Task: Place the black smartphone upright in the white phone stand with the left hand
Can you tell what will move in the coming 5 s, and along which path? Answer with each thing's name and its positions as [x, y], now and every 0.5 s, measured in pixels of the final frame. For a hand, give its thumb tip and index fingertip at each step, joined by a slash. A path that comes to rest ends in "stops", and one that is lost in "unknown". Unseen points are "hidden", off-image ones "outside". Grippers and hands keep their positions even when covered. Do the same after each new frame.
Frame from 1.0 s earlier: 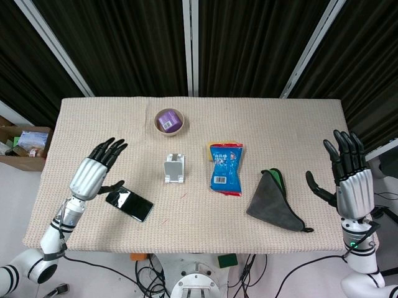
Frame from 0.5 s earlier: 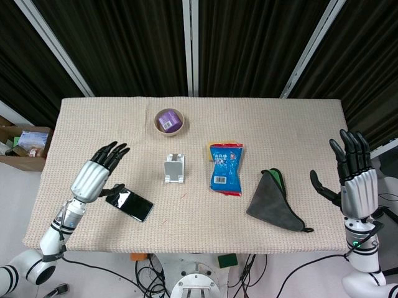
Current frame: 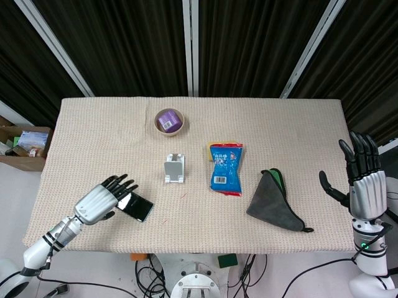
black smartphone: [129, 203] [129, 203] [129, 203] [129, 203] [129, 204] [133, 205] [134, 200] [132, 190] [139, 169] [165, 165] [177, 164]
left robot hand: [114, 213]/[137, 186] [126, 210]/[149, 194] [120, 211]/[143, 191] [117, 209]/[136, 190] [117, 210]/[134, 191] [120, 209]/[137, 191] [121, 205]/[137, 187] [119, 196]/[134, 176] [127, 171]/[141, 155] [151, 161]/[170, 149] [164, 156]/[188, 149]
right robot hand: [322, 172]/[341, 141] [318, 175]/[333, 144] [317, 176]/[333, 145] [315, 178]/[329, 146] [314, 178]/[329, 146] [314, 178]/[328, 147] [315, 177]/[329, 147] [318, 177]/[334, 147] [331, 175]/[352, 145] [343, 173]/[370, 144] [347, 173]/[376, 144]

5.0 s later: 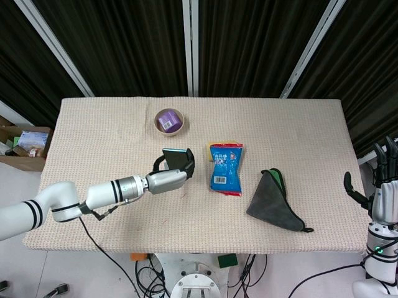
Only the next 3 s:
left robot hand: [164, 156]/[188, 149] [162, 158]/[187, 151] [163, 160]/[187, 153] [161, 160]/[184, 151] [157, 158]/[182, 149] [147, 156]/[181, 145] [128, 155]/[160, 135]

